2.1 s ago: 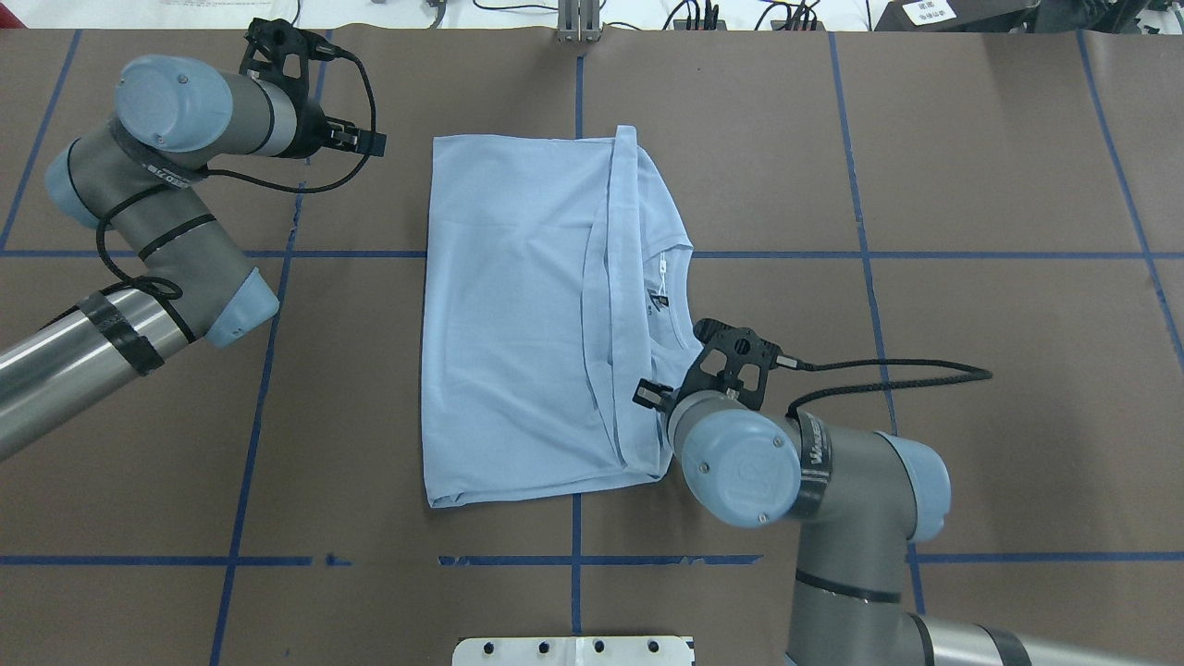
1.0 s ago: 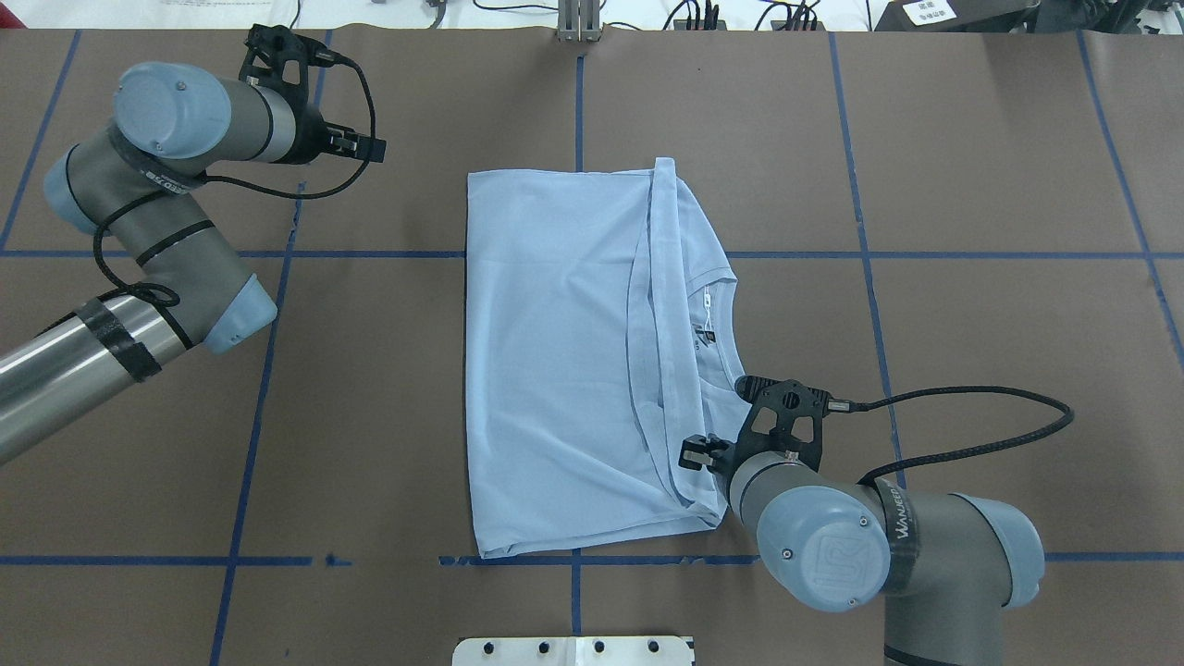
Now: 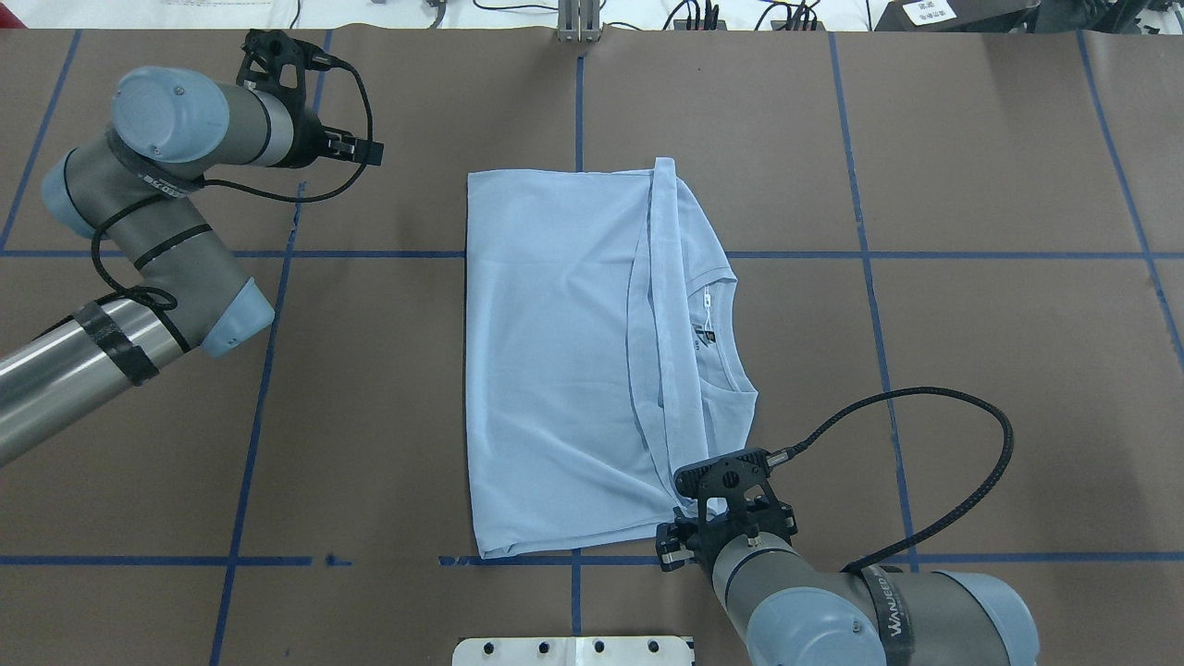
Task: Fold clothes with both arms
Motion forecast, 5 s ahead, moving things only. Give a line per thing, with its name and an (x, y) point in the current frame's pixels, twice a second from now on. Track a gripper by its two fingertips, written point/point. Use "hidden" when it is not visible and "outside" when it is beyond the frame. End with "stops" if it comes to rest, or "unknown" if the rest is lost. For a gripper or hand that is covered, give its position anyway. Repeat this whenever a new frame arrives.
robot's right gripper: (672, 517)/(735, 499) (687, 513)/(708, 506) (691, 506)/(691, 506) (690, 499)/(690, 499) (675, 503)/(688, 496) (672, 497)/(692, 486) (676, 498)/(696, 486) (680, 504)/(697, 494) (689, 496)/(689, 496) (702, 476)/(702, 476) (744, 504)/(744, 504)

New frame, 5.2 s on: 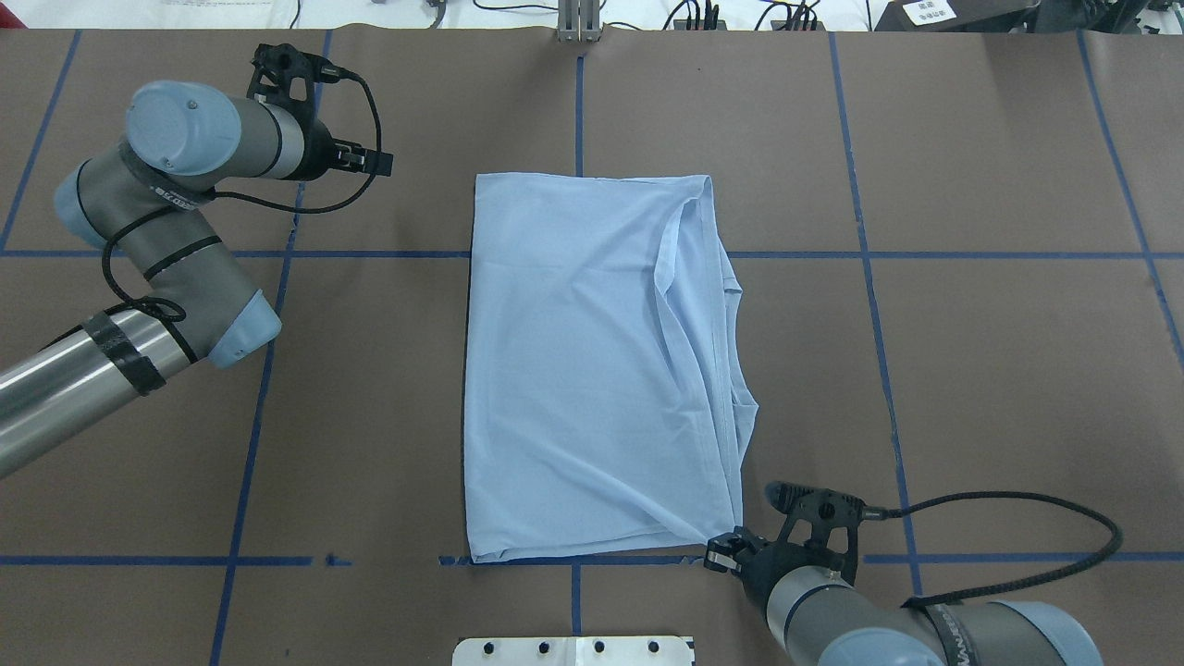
robot's left gripper: (326, 149)/(386, 164) (326, 150)/(387, 164) (341, 167)/(401, 175) (369, 299)/(429, 297) (406, 468)/(471, 456) (445, 560)/(487, 547) (467, 562)/(508, 547) (463, 546)/(505, 531) (459, 544)/(502, 529) (464, 545)/(506, 530) (479, 542)/(505, 532)
robot's right gripper: (739, 532)/(739, 532) (726, 546)/(736, 548) (699, 504)/(751, 516) (724, 455)/(784, 476) (742, 414)/(800, 444) (745, 399)/(802, 433) stops

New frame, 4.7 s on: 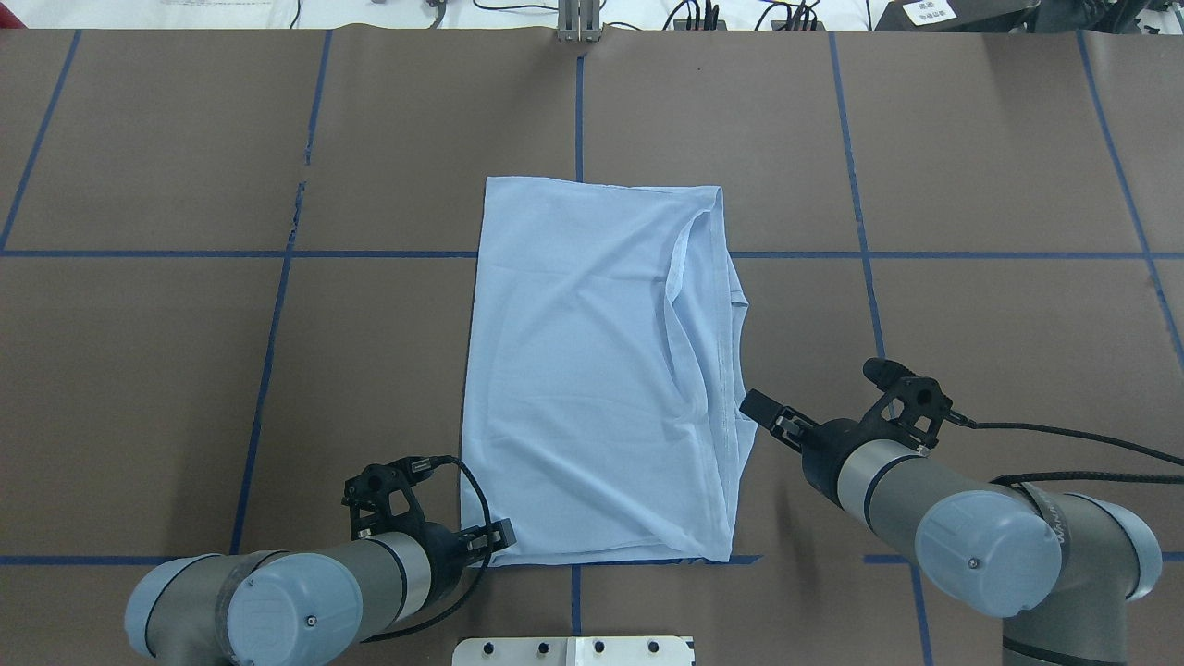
light blue T-shirt: (603, 374) (603, 374) (603, 374) (603, 374) (603, 374) (603, 374) (603, 374) (599, 381) (593, 392) (587, 433) (588, 420)
robot's left gripper: (467, 545)/(509, 530) (492, 537)/(494, 536) (495, 536)/(496, 535) (497, 534)/(498, 533) (497, 533)/(498, 532) (497, 533)/(498, 532) (497, 532)/(498, 532) (497, 531)/(498, 531) (496, 528)/(498, 527) (453, 552)/(455, 551) (451, 527)/(453, 527)
robot's right gripper: (748, 400)/(805, 435) (746, 400)/(802, 436) (694, 412)/(750, 456) (673, 465)/(731, 511) (673, 493)/(732, 536) (672, 503)/(731, 544) (673, 492)/(720, 527) (688, 501)/(692, 505) (680, 488)/(682, 490) (694, 508)/(697, 511) (696, 499)/(699, 502)

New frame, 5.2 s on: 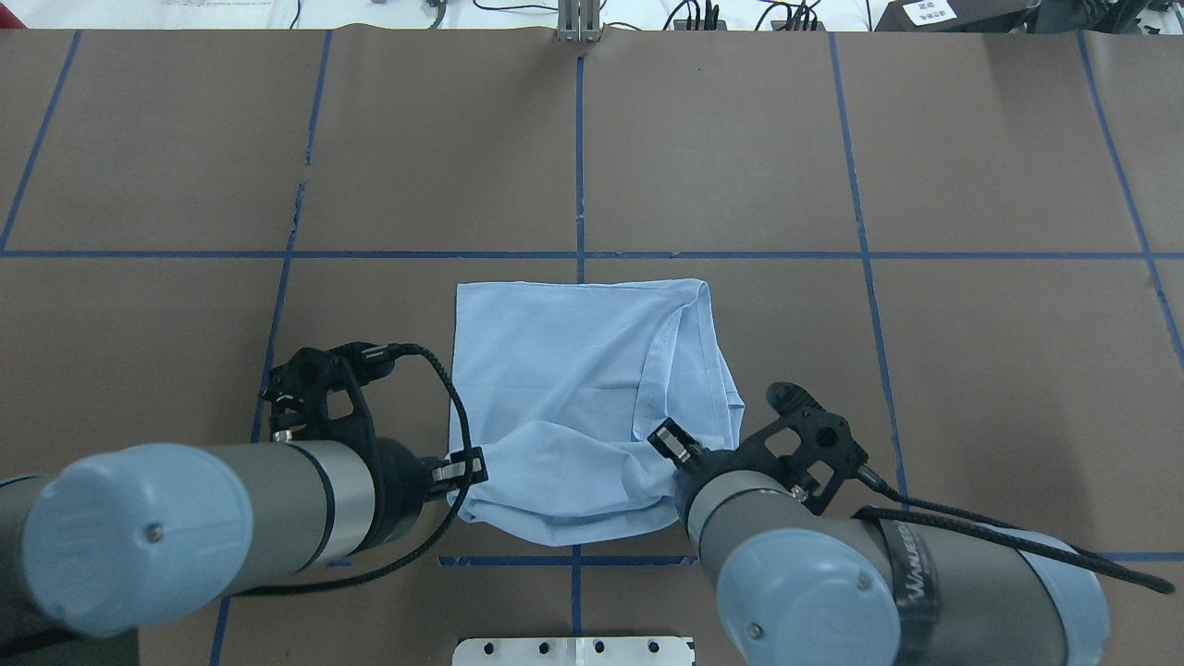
light blue T-shirt: (588, 409) (590, 391) (590, 379) (592, 371) (595, 362) stops
robot's left gripper: (462, 475)/(463, 474) (465, 384)/(466, 383) (474, 333)/(476, 332) (472, 323)/(474, 323) (471, 323)/(473, 323) (472, 320)/(479, 318) (433, 298)/(488, 295) (420, 291)/(489, 288) stops
robot's right gripper: (689, 454)/(692, 457) (670, 369)/(673, 371) (657, 326)/(659, 329) (649, 311)/(651, 313) (659, 298)/(661, 300) (659, 288)/(671, 297) (621, 289)/(675, 318) (593, 357)/(661, 365) (597, 365)/(665, 361) (613, 349)/(680, 343) (630, 291)/(695, 286)

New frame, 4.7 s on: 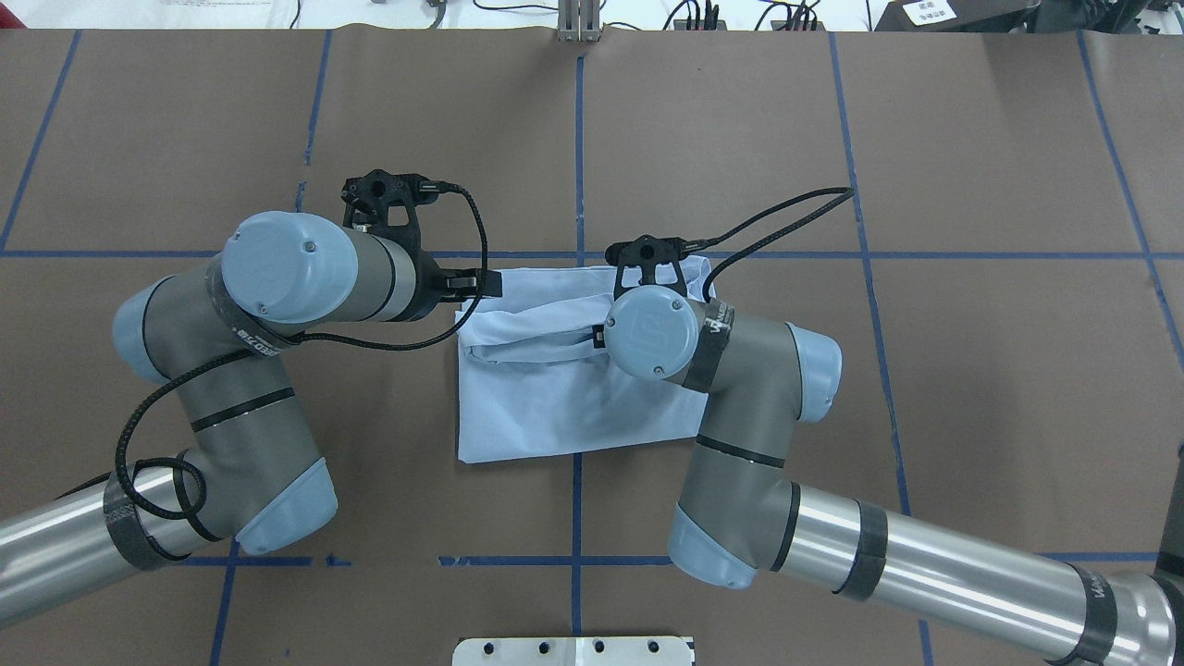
robot's left gripper: (420, 291)/(489, 289) (419, 290)/(489, 288) (422, 300)/(491, 297) (445, 358)/(511, 357) (445, 366)/(511, 366) (440, 343)/(505, 341) (422, 266)/(486, 264) (395, 198)/(459, 201) stops
robot's right gripper: (622, 335)/(688, 330) (636, 252)/(700, 248) (659, 151)/(726, 153) (659, 138)/(727, 142) (660, 142)/(728, 146) (660, 144)/(728, 147) (659, 143)/(727, 147) (634, 157)/(703, 161) (591, 255)/(660, 252) (578, 326)/(645, 315) (588, 345)/(654, 332)

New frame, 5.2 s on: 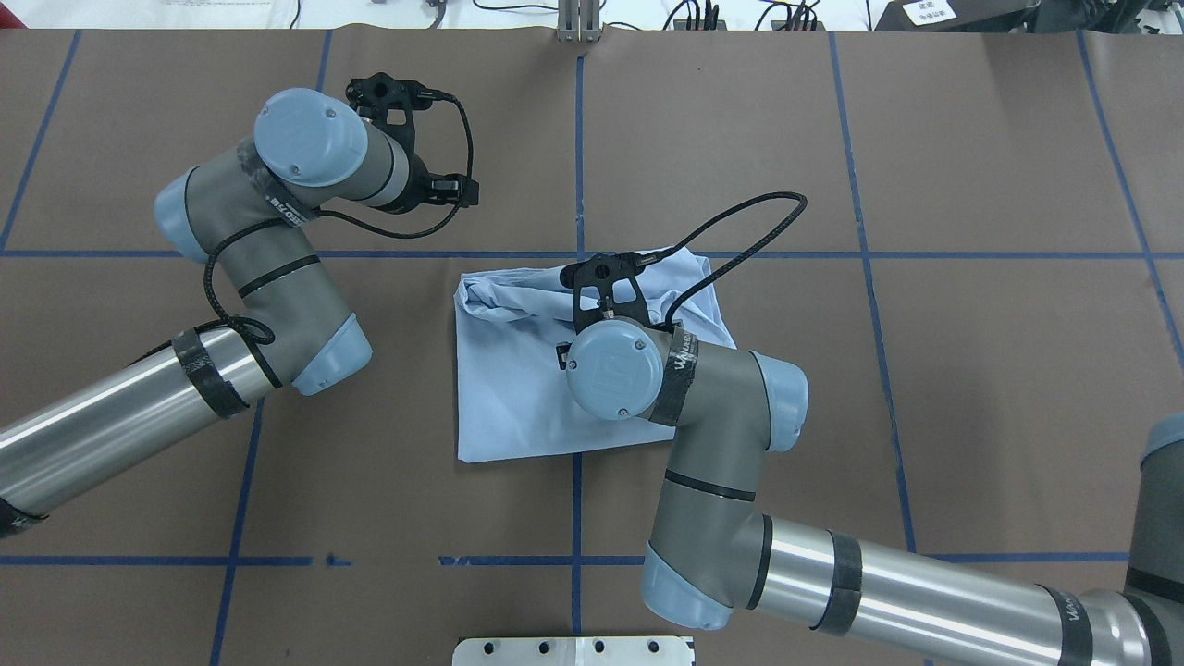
robot's left gripper: (401, 196)/(465, 200) (401, 196)/(465, 200) (402, 196)/(465, 200) (404, 221)/(468, 226) (437, 306)/(501, 313) (434, 331)/(498, 338) (414, 287)/(477, 291) (398, 232)/(461, 236) (384, 204)/(453, 211) (220, 155)/(298, 181) outside/(14, 160)
robot's right gripper: (590, 342)/(655, 329) (608, 300)/(672, 289) (634, 207)/(696, 200) (645, 150)/(709, 150) (645, 146)/(709, 147) (644, 146)/(709, 146) (645, 147)/(710, 147) (646, 150)/(710, 151) (713, 144)/(780, 148) (986, 125)/(1060, 109) outside

